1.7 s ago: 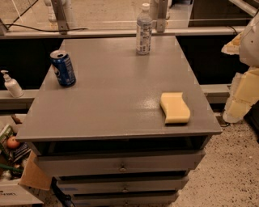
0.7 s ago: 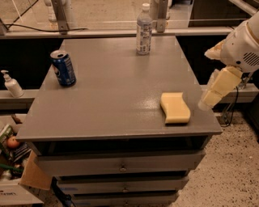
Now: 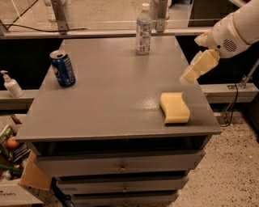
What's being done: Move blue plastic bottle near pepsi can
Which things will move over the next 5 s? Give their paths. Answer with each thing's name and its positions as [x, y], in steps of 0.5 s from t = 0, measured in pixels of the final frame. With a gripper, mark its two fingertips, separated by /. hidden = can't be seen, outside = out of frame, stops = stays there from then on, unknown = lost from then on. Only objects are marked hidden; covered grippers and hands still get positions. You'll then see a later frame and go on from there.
clear plastic bottle with white cap: [144, 31] [144, 31] [144, 31] [144, 31] [144, 31] [144, 31] [144, 31] [144, 30] [145, 29] [145, 27] [138, 25]
robot gripper with yellow fingers: [183, 81]/[195, 40] [178, 73]/[194, 35] [173, 66]/[192, 31] [163, 59]/[184, 30] [153, 53]/[174, 30] [144, 48]/[161, 27] [136, 42]/[150, 24] [133, 37]/[144, 22] [135, 32]/[143, 21] [137, 27]/[142, 20] [130, 24]/[134, 18]

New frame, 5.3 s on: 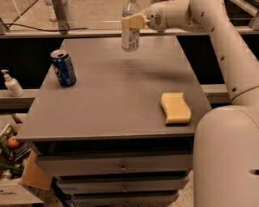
clear plastic bottle with white cap: [131, 24] [110, 28] [93, 33] [84, 39] [79, 47] [79, 54] [78, 59] stops
robot gripper with yellow fingers: [123, 22]/[127, 16] [102, 28]/[106, 19] [84, 34]/[89, 23] [75, 40]/[80, 30] [71, 49]/[75, 38] [72, 56]/[75, 44] [71, 60]/[74, 49] [71, 61]/[74, 49] [71, 60]/[74, 49] [73, 66]/[75, 44] [82, 67]/[81, 39]

